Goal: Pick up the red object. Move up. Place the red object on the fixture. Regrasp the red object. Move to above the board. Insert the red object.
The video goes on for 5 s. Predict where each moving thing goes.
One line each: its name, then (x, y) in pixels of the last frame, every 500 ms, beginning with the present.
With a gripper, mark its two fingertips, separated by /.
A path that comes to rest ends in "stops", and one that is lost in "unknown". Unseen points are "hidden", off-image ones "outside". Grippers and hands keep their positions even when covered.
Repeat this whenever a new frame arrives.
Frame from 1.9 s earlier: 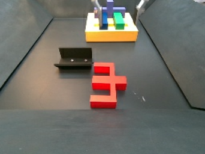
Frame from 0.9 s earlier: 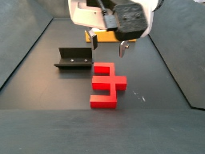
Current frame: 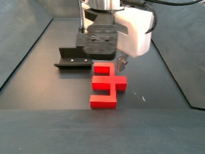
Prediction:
red three-pronged block: (107, 85) (107, 85) (107, 85) (107, 85) (107, 86) (107, 86) (108, 86) (109, 85) (110, 81) (110, 75) (105, 69)
gripper: (102, 55)/(119, 68) (105, 54)/(116, 70) (111, 61)/(117, 78) (116, 68)/(120, 88) (120, 71)/(123, 90) (120, 79)/(121, 92) (120, 81)/(122, 89) (122, 79)/(124, 88) (122, 79)/(124, 88) (124, 68)/(126, 77) (118, 63)/(120, 72)

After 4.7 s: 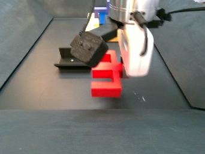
red three-pronged block: (109, 72) (101, 65) (96, 58) (94, 53) (91, 51) (88, 44) (86, 37) (85, 31) (86, 29) (85, 32) (81, 36)
gripper: (123, 66)/(125, 75) (114, 58)/(116, 67) (108, 48)/(113, 56) (105, 44)/(111, 51) (99, 39)/(106, 45) (92, 30)/(101, 34) (88, 26)/(98, 28) (83, 20)/(94, 21) (80, 18)/(91, 17) (77, 21)/(88, 19) (72, 26)/(82, 23)

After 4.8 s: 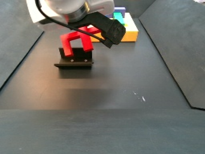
red three-pronged block: (85, 36) (77, 36) (73, 41) (69, 46) (71, 50) (71, 51) stops
gripper: (76, 25)/(86, 23) (67, 25)/(78, 22) (63, 25)/(74, 24) (62, 32)/(72, 32) (65, 37)/(75, 37) (57, 37)/(81, 36) (55, 31)/(79, 29) (52, 26)/(77, 24) (51, 24)/(76, 21) (51, 21)/(77, 20) (53, 17)/(79, 17)

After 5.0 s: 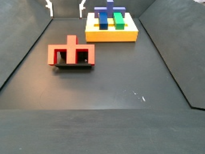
gripper: (53, 17)/(79, 17) (55, 14)/(82, 16) (55, 24)/(80, 26) (59, 35)/(83, 36) (60, 41)/(83, 41) (61, 44)/(84, 44) (67, 44)/(77, 44) (67, 44)/(77, 44) (67, 44)/(78, 44) (61, 17)/(73, 17) outside

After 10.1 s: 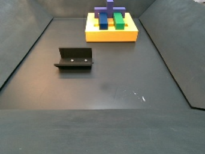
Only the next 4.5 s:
red three-pronged block: hidden (109, 1) (109, 3) (111, 6) (112, 7) (111, 6) (112, 9) (112, 14) (112, 17) (112, 19)
gripper: outside outside outside outside outside outside (108, 1)/(116, 2) (108, 6)/(116, 7) (108, 9)/(116, 10) (107, 13)/(115, 13)

